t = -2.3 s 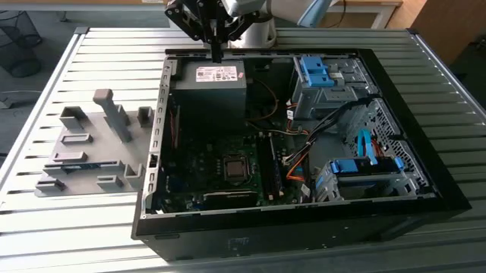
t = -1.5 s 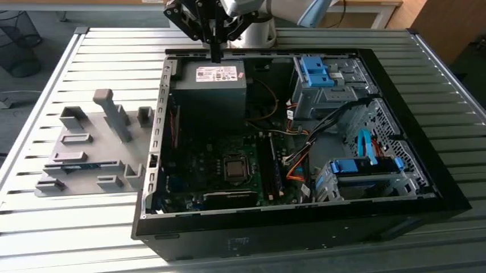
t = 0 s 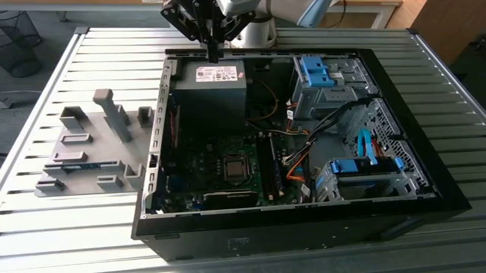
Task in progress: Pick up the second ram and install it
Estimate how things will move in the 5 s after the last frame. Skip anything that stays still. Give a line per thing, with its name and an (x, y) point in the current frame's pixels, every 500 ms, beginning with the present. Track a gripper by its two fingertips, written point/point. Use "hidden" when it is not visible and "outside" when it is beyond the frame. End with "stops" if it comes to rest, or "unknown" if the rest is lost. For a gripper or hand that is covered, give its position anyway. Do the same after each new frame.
gripper: (214, 66)/(214, 66) (213, 66)/(213, 66) (213, 66)/(213, 66) (212, 66)/(212, 66) (211, 66)/(211, 66) (210, 66)/(210, 66) (209, 66)/(209, 66) (208, 66)/(208, 66) (207, 66)/(207, 66) stops

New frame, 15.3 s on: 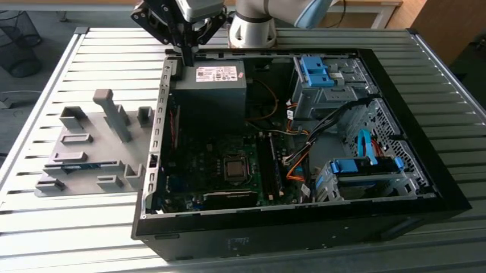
gripper: (191, 69)/(190, 69) (189, 69)/(189, 69) (188, 69)/(188, 69) (187, 70)/(186, 70) (185, 70)/(185, 70) (185, 70)/(185, 70) (185, 70)/(185, 70) (181, 70)/(180, 70) (173, 70)/(173, 70) (166, 70)/(166, 70) (159, 71)/(159, 71)

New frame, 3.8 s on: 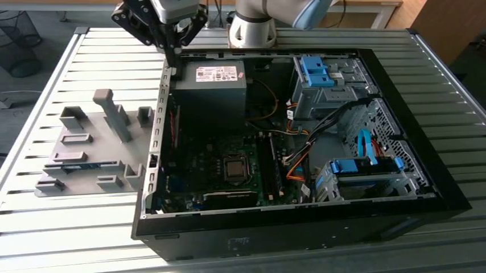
gripper: (176, 70)/(176, 70) (169, 70)/(168, 70) (163, 71)/(162, 71) (153, 71)/(153, 71) (143, 72)/(142, 72) (136, 75)/(136, 75) (128, 80)/(128, 80) (118, 83)/(118, 83) (108, 83)/(108, 83) (94, 84)/(94, 84) (92, 84)/(92, 84)

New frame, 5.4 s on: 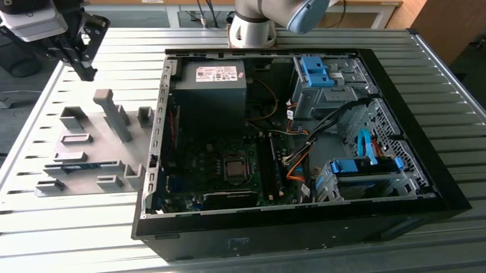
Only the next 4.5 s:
gripper: (92, 84)/(92, 84) (89, 84)/(89, 84) (78, 84)/(77, 84) (63, 85)/(63, 85) (51, 91)/(51, 91) (44, 96)/(44, 96) (44, 97)/(43, 97) (42, 100)/(42, 100) (39, 105)/(39, 105) (39, 105)/(39, 105)

